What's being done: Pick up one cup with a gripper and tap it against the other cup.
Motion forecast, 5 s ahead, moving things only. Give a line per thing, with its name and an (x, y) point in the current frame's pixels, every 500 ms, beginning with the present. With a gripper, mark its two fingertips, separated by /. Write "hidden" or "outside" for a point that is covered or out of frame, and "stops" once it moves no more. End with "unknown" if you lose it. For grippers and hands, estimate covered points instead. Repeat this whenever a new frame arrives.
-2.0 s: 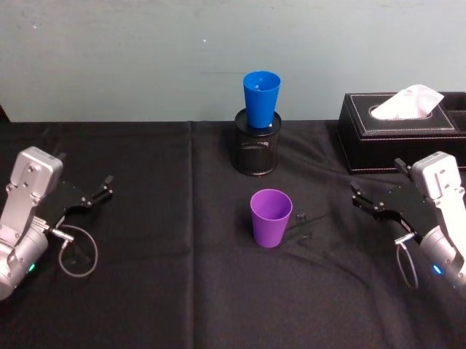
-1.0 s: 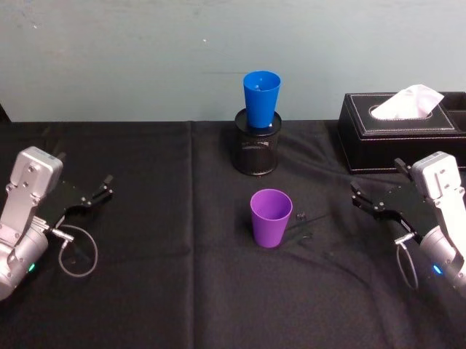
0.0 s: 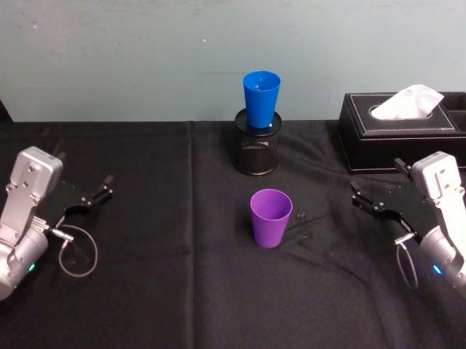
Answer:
purple cup: (271, 217) (271, 217) (271, 217) (271, 217) (271, 217) (271, 217) (271, 217) (271, 217) (269, 214) (275, 177) (276, 164)
robot's right gripper: (355, 185)/(396, 163) (355, 185)/(396, 163) (355, 167)/(398, 145) (309, 229)/(343, 201) (271, 238)/(302, 208) (256, 225)/(287, 198) (248, 220)/(278, 193) (249, 218)/(276, 194) (251, 213)/(273, 193) (256, 175)/(279, 153) (256, 156)/(280, 136)

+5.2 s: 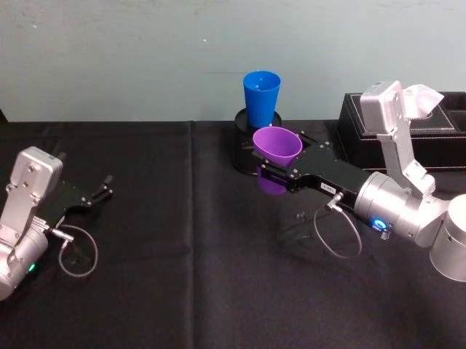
purple cup: (276, 159) (276, 159) (276, 159) (276, 159) (275, 159) (271, 157) (269, 151) (268, 136) (268, 122) (267, 112) (267, 110)
robot's right gripper: (256, 156)/(280, 135) (256, 156)/(280, 136) (256, 157)/(280, 136) (255, 157)/(280, 136) (255, 157)/(280, 136) (255, 157)/(280, 136) (248, 140)/(271, 123) (248, 120)/(271, 106) (247, 111)/(271, 97) (249, 101)/(273, 89) (249, 96)/(273, 84)

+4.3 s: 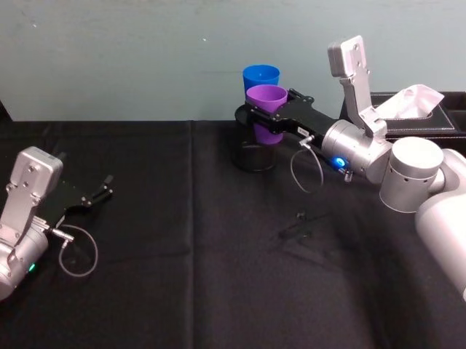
purple cup: (267, 113) (267, 111) (267, 108) (267, 107) (267, 107) (267, 107) (267, 107) (267, 107) (267, 107) (268, 112) (269, 138)
robot's right gripper: (249, 104)/(272, 91) (249, 97)/(273, 86) (249, 97)/(273, 85) (248, 97)/(272, 86) (249, 97)/(272, 86) (249, 97)/(273, 85) (249, 97)/(273, 85) (249, 97)/(273, 85) (249, 97)/(273, 85) (248, 96)/(271, 84) (247, 116)/(271, 102)

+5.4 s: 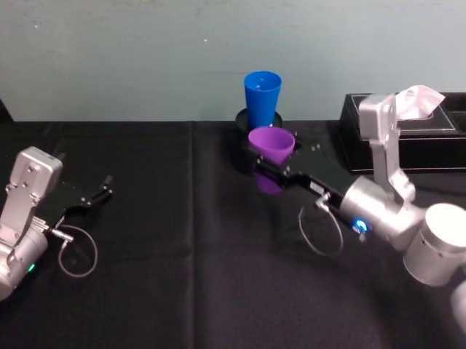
purple cup: (271, 159) (272, 179) (273, 199) (274, 211) (273, 213) stops
robot's right gripper: (251, 153)/(275, 136) (256, 192)/(279, 173) (255, 205)/(278, 186) (254, 207)/(277, 188) (251, 211)/(282, 185) (252, 197)/(285, 171) (285, 157)/(325, 139) (312, 153)/(354, 142) stops

